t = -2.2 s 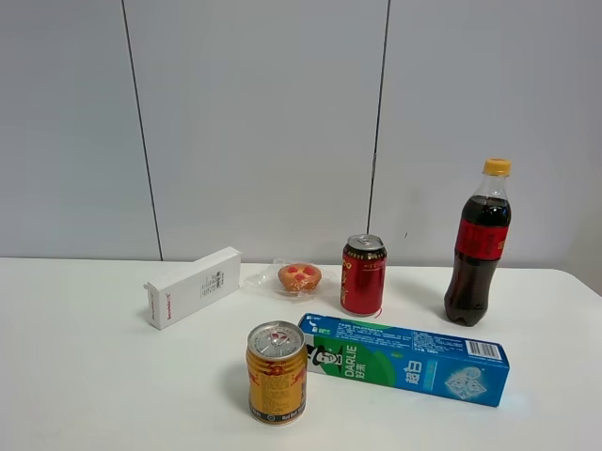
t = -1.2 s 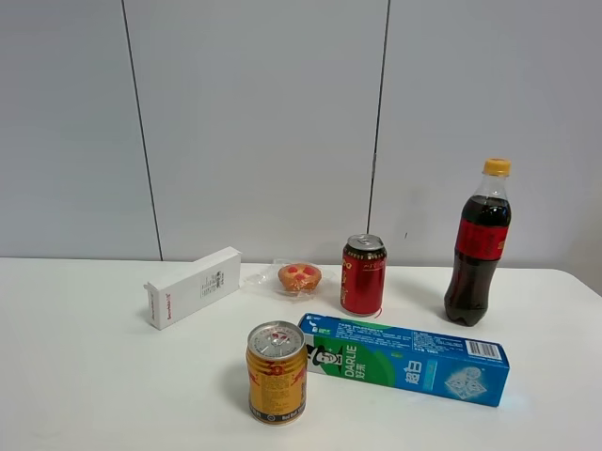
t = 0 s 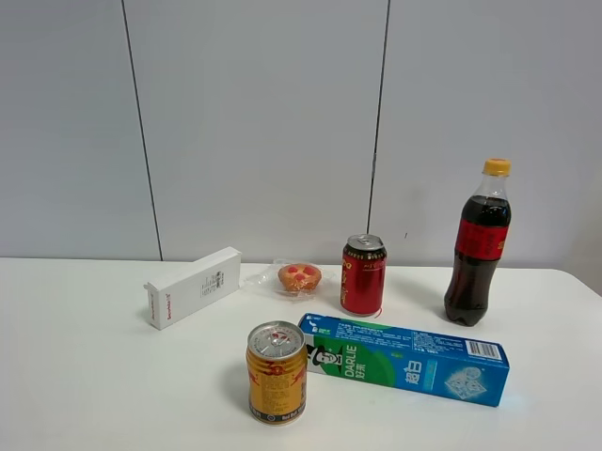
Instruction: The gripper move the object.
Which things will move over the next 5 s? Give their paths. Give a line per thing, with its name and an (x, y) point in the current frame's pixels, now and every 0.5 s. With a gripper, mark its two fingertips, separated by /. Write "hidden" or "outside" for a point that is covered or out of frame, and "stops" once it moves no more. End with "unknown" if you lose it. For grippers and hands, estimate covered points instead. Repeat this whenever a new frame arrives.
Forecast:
black robot gripper: outside outside outside (398, 263)/(462, 250) (387, 293)/(451, 278) (388, 272)/(448, 259) (385, 276)/(443, 264) (382, 276)/(439, 265) (376, 279)/(432, 266) (359, 280)/(414, 267) (343, 276)/(397, 263)

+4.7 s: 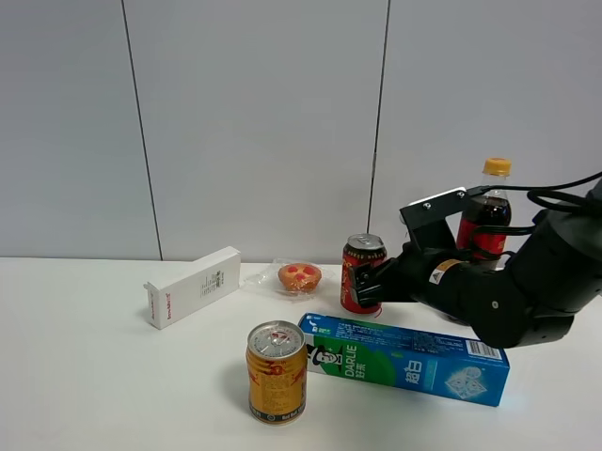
red drink can: (363, 274) (363, 274) (363, 274) (361, 274) (360, 273) (360, 264) (355, 234) (315, 212) (253, 215) (194, 228) (139, 240)
black robot gripper: (350, 276)/(404, 263) (338, 275)/(392, 262) (330, 281)/(383, 267) (334, 282)/(377, 271) (337, 283)/(374, 272) (337, 273)/(374, 263) (330, 245)/(370, 235) (288, 223)/(333, 214) (223, 228)/(274, 219) (163, 240)/(218, 230) (106, 246)/(166, 237)

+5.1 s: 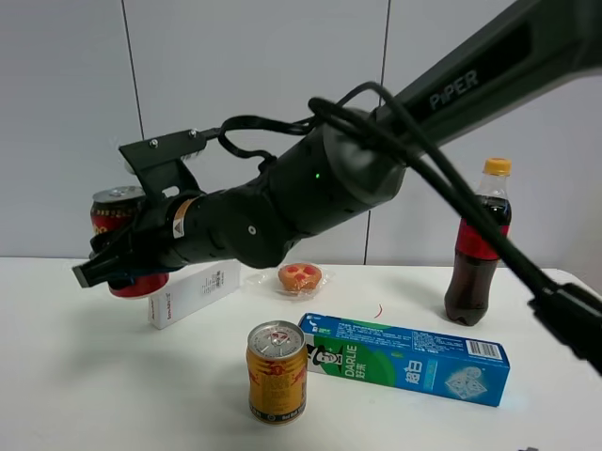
red drink can: (130, 241) (131, 287) (134, 317) (131, 328) (132, 331) stops
black robot gripper: (97, 247)/(157, 238) (101, 299)/(158, 285) (103, 332)/(160, 316) (102, 345)/(157, 328) (102, 347)/(158, 331) (94, 332)/(157, 315) (83, 313)/(156, 295) (73, 294)/(155, 275) (98, 236)/(188, 219) (138, 163)/(234, 150) (218, 123)/(318, 113)

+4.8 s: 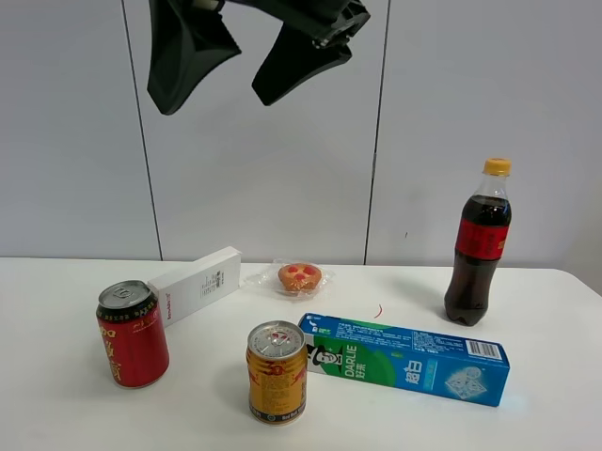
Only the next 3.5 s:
black robot gripper: (165, 113)/(265, 102) (330, 146)/(431, 136) (496, 179)/(597, 169) outside outside outside outside outside

